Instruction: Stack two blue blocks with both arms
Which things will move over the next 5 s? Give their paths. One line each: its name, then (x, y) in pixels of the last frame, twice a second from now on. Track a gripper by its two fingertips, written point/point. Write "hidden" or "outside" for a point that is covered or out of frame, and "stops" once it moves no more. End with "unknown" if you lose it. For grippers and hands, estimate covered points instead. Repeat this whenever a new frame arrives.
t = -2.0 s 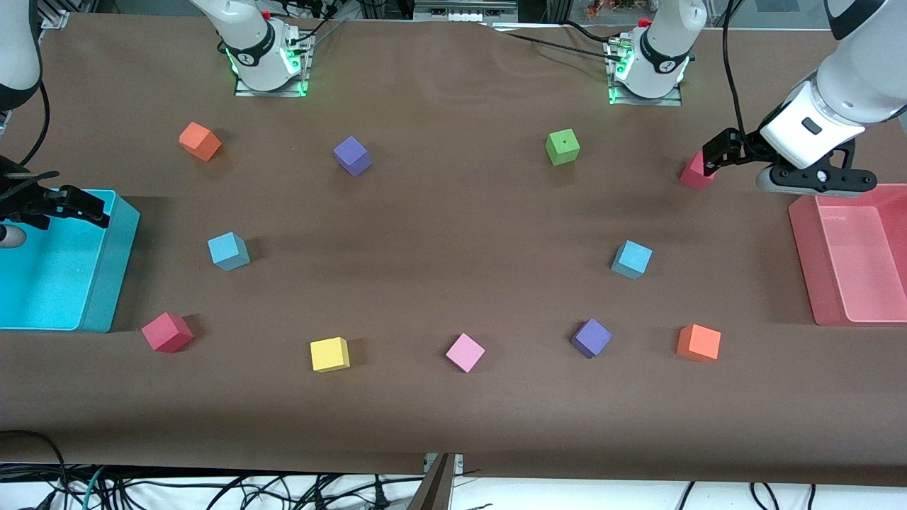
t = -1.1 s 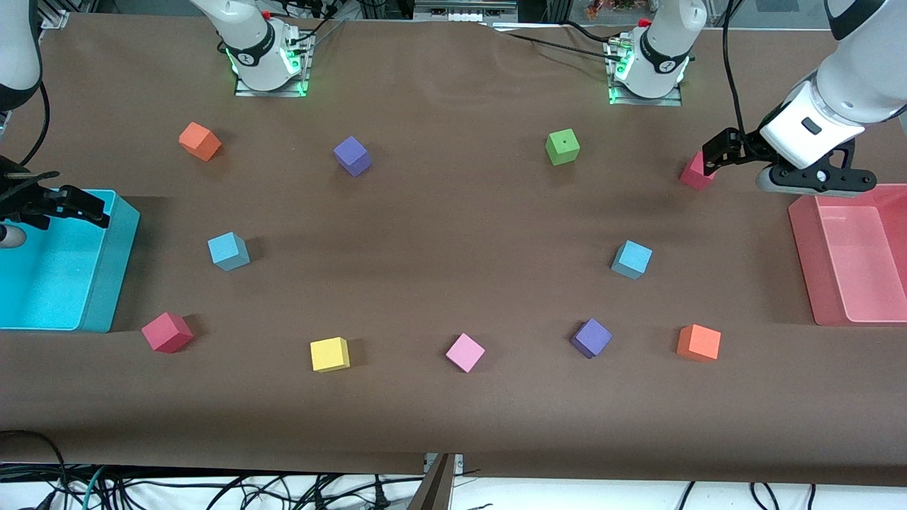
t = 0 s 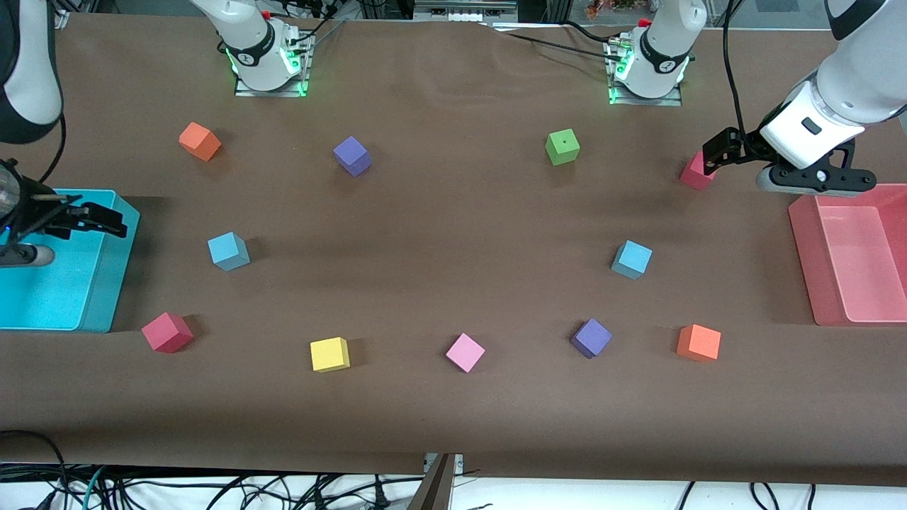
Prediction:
light blue block: (228, 251) (228, 251) (228, 251) (228, 251) (228, 251) (228, 252) (228, 253) (278, 252) (339, 250) (394, 246) (434, 239)
robot's right gripper: (71, 234)/(122, 232) (109, 246)/(156, 242) (163, 256)/(203, 250) (188, 257)/(226, 248) (199, 254)/(236, 242) (204, 256)/(239, 242) (215, 259)/(238, 250) (221, 268)/(242, 259) (287, 268)/(310, 262) (389, 243)/(411, 242) (443, 238)/(465, 239)

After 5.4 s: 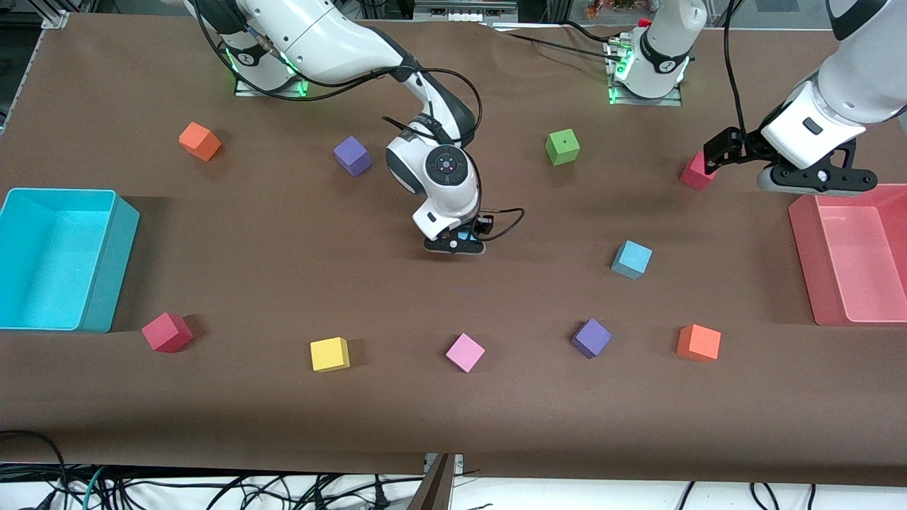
robot's left gripper: (708, 169)/(762, 173) (708, 169)/(762, 173) (708, 169)/(762, 173) (707, 167)/(762, 171) (704, 164)/(758, 169) (697, 166)/(749, 170) (690, 172)/(741, 176) (676, 199)/(724, 202) (663, 213)/(708, 217) (651, 225)/(694, 235) (637, 242)/(675, 257)
robot's right gripper: (453, 233)/(475, 235) (438, 237)/(475, 238) (419, 248)/(458, 236) (395, 260)/(428, 237) (373, 257)/(402, 229) (379, 253)/(406, 227) (392, 249)/(419, 224) (417, 238)/(442, 212) (427, 231)/(452, 204) (430, 230)/(454, 204) (438, 235)/(461, 208)

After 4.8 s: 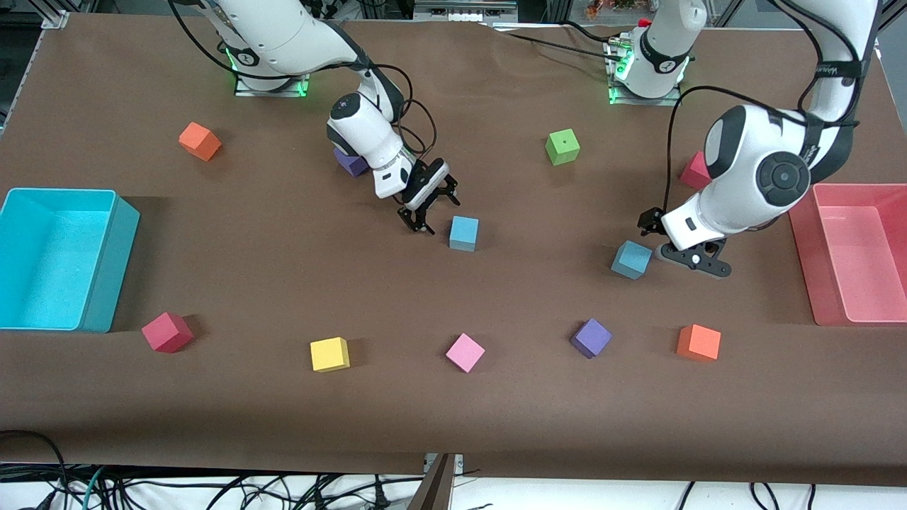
light blue block: (632, 259) (632, 259) (631, 260) (629, 261) (626, 262) (607, 256) (570, 248) (522, 235) (485, 227) (470, 224) (465, 222)
robot's left gripper: (644, 232)/(684, 246) (626, 244)/(663, 259) (620, 250)/(655, 264) (623, 254)/(645, 263) (620, 255)/(641, 264) (600, 246)/(621, 255) (562, 239)/(585, 246) (512, 226)/(536, 231) (483, 219)/(507, 222) (466, 221)/(489, 223) (458, 219)/(480, 220)

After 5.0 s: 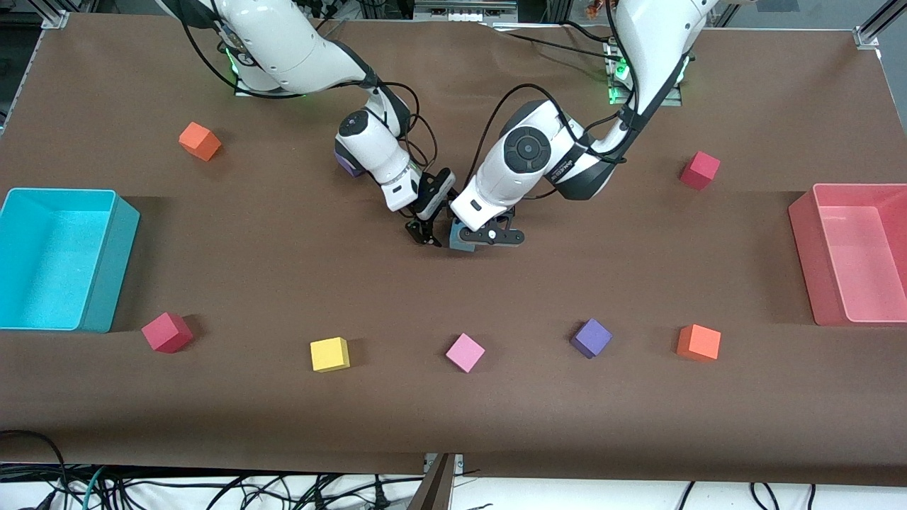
robot's left gripper: (458, 219)/(480, 220) (457, 218)/(479, 220) (456, 217)/(478, 218) (453, 217)/(481, 219) (449, 216)/(486, 218) (448, 221)/(486, 223) (466, 220)/(506, 221) (500, 192)/(547, 194) (558, 188)/(609, 195) (652, 174)/(706, 176) (714, 179)/(768, 181)
robot's right gripper: (440, 245)/(459, 218) (438, 245)/(457, 218) (438, 245)/(457, 217) (437, 245)/(456, 217) (437, 245)/(456, 217) (437, 245)/(456, 217) (437, 245)/(456, 218) (437, 246)/(457, 218) (437, 246)/(457, 218) (426, 239)/(447, 210) (381, 226)/(406, 198)

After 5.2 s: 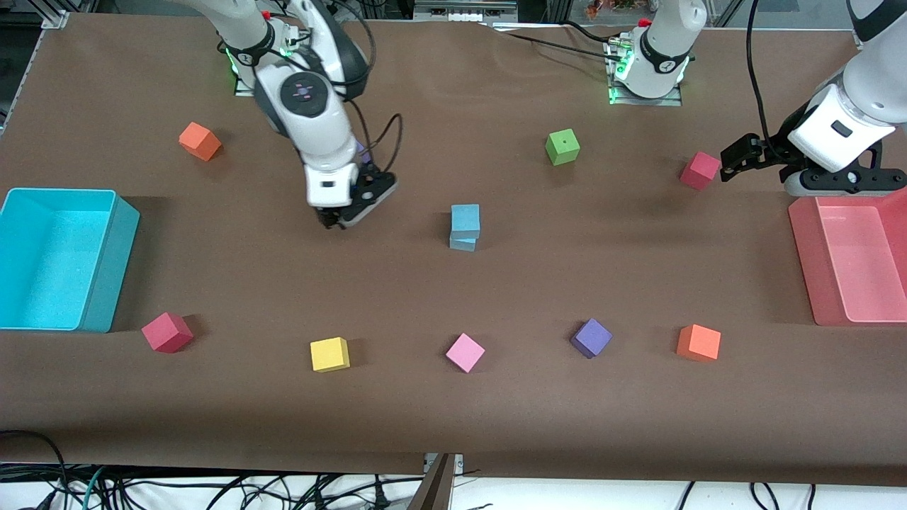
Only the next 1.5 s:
robot's right gripper: (344, 227)/(374, 201) (213, 244)/(260, 227) (77, 256)/(133, 252) (44, 228)/(98, 233)

